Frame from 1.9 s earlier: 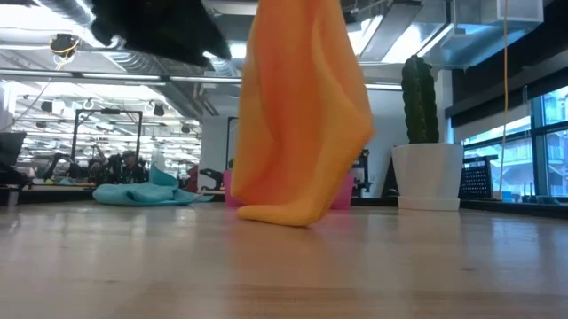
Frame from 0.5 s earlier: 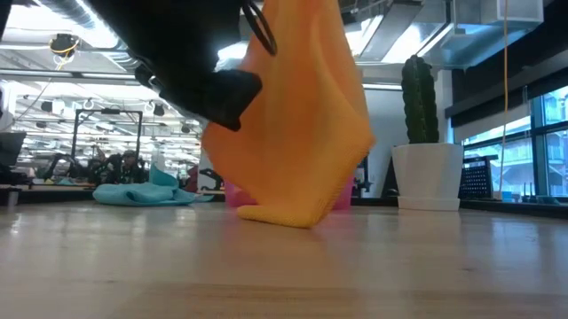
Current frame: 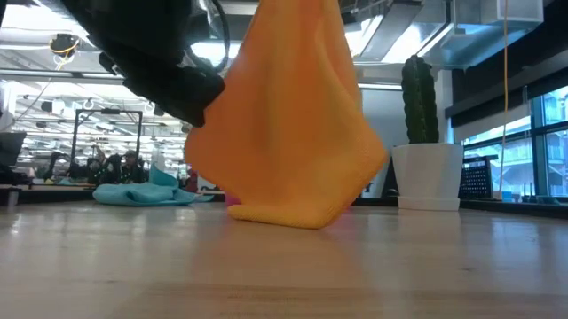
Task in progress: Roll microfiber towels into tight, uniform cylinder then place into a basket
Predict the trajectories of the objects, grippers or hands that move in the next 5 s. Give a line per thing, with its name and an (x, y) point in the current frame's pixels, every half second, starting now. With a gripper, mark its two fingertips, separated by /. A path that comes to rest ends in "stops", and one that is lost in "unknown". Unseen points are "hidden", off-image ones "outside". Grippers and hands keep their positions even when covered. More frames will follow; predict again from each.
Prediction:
orange microfiber towel: (290, 116) (293, 116) (295, 116) (290, 121) (279, 116) (259, 86) (255, 74) (271, 117) (287, 159) (302, 180) (313, 178)
robot's left gripper: (182, 110)/(201, 122) (181, 143)/(199, 156) (188, 163)/(203, 174) (196, 162)/(197, 162) (188, 109)/(188, 109) outside outside outside (124, 102)/(124, 102) (166, 130)/(166, 130) (203, 122)/(203, 122)
robot's right gripper: outside outside outside outside outside outside outside outside (428, 40)/(428, 40) (420, 121)/(420, 121) (426, 119)/(426, 119)

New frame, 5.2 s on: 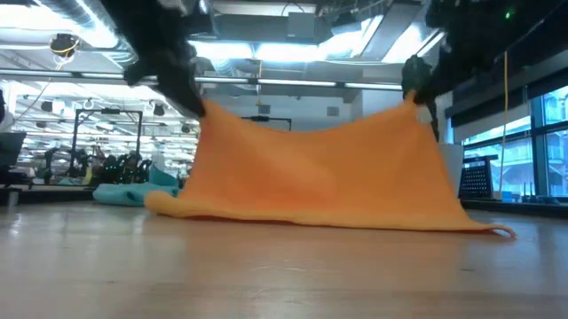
orange microfiber towel: (316, 175) (311, 97) (306, 145) (302, 193) (304, 197) (302, 203) (299, 214) (297, 218) (295, 222) stops
robot's left gripper: (203, 115)/(203, 115) outside outside (158, 133)/(158, 133) (144, 138)/(144, 138) (118, 115)/(118, 115) (49, 205)/(49, 205) (46, 202)/(24, 206) (96, 126)/(65, 124) (152, 161)/(137, 166) (201, 168)/(196, 171)
robot's right gripper: (416, 103)/(416, 103) outside outside (443, 118)/(443, 118) (450, 106)/(450, 106) (500, 122)/(499, 123) (545, 169)/(545, 170) outside/(545, 171) outside/(541, 157) (455, 146)/(445, 152) (467, 173)/(465, 174)

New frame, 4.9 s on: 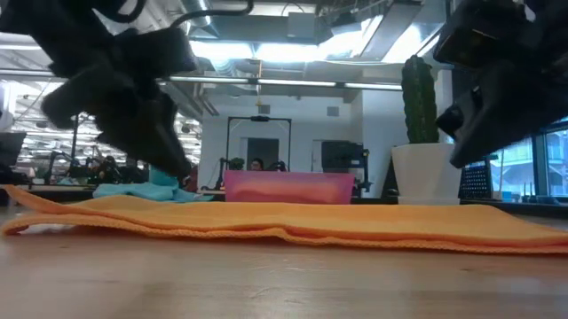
orange microfiber towel: (295, 223) (295, 223) (295, 223) (283, 226) (271, 229) (259, 229) (268, 227) (268, 227) (271, 230) (281, 234) (319, 241)
robot's left gripper: (189, 174)/(183, 179) (220, 145)/(220, 146) (192, 170)/(192, 170) (129, 213)/(129, 213) (71, 243)/(71, 243) (115, 177)/(115, 177) (202, 100)/(202, 100) (179, 158)/(179, 158) (141, 225)/(140, 226) (158, 229)/(158, 229) (192, 220)/(186, 220)
robot's right gripper: (459, 162)/(457, 163) (487, 189)/(485, 190) (502, 182)/(502, 183) (538, 257)/(537, 257) (522, 255)/(521, 255) (468, 230)/(468, 230) (381, 184)/(381, 184) (409, 170)/(408, 170) (428, 187)/(428, 187) (434, 184)/(433, 184) (466, 107)/(464, 107)

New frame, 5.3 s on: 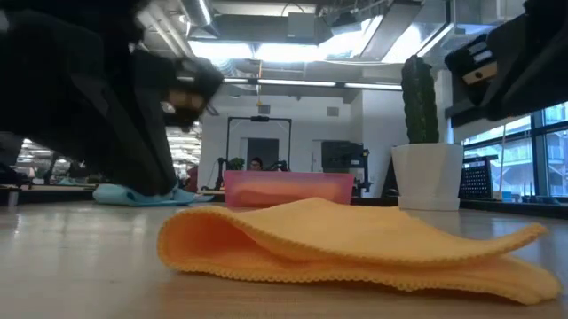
orange microfiber towel: (342, 245) (342, 245) (342, 245) (342, 245) (346, 245) (368, 243) (401, 229) (422, 193) (415, 193) (412, 195) (411, 196)
robot's left gripper: (167, 193)/(162, 193) (196, 134)/(173, 148) (200, 188)/(134, 241) (243, 207)/(180, 273) (235, 220)/(198, 259) (242, 223)/(237, 229) (299, 165)/(299, 165) (335, 130)/(335, 130) (343, 140)/(343, 140) (337, 143)/(337, 143) (327, 146)/(327, 146)
robot's right gripper: (515, 108)/(496, 112) (491, 108)/(463, 114) (487, 109)/(460, 114) (478, 109)/(453, 113) (467, 108)/(445, 112) (498, 106)/(466, 108) (544, 115)/(474, 116) outside/(457, 75) (509, 85)/(433, 107) (484, 183)/(439, 179) (484, 183)/(472, 180)

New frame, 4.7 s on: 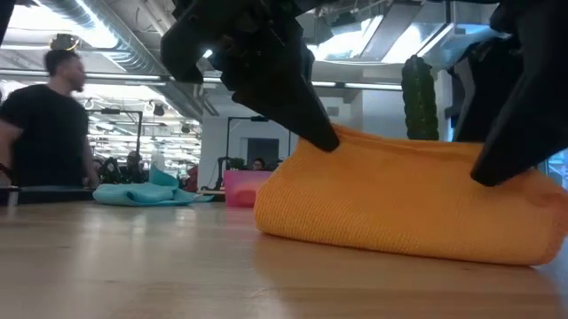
orange microfiber towel: (411, 197) (411, 196) (397, 188) (383, 181) (369, 174) (365, 194) (362, 212) (359, 216) stops
robot's left gripper: (333, 145)/(333, 145) (316, 146)/(316, 146) (243, 29)/(243, 29) (281, 60)/(281, 60) (323, 91)/(323, 91) (316, 156)/(316, 156) (311, 171)/(310, 172) (314, 168)/(312, 171) (304, 94)/(301, 92) (281, 54)/(275, 53) (280, 18)/(276, 8)
robot's right gripper: (488, 186)/(456, 177) (499, 185)/(496, 184) outside (494, 13)/(493, 14) (460, 110)/(459, 110) (422, 175)/(422, 175) (433, 183)/(433, 184) (420, 173)/(419, 174) (405, 109)/(404, 122) (387, 12)/(379, 33) (367, 37)/(362, 48)

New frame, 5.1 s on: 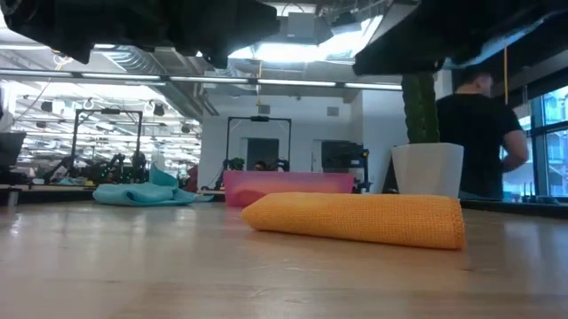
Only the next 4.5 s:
robot's left gripper: (279, 25)/(276, 16) (286, 1)/outside outside outside outside outside outside outside outside outside
robot's right gripper: (360, 56)/(356, 65) (336, 90)/(336, 96) (330, 72)/(330, 81) (324, 46)/(323, 57) (325, 51)/(323, 66) (310, 106)/(311, 120) (362, 213)/(357, 215) (353, 106)/(349, 111) outside outside

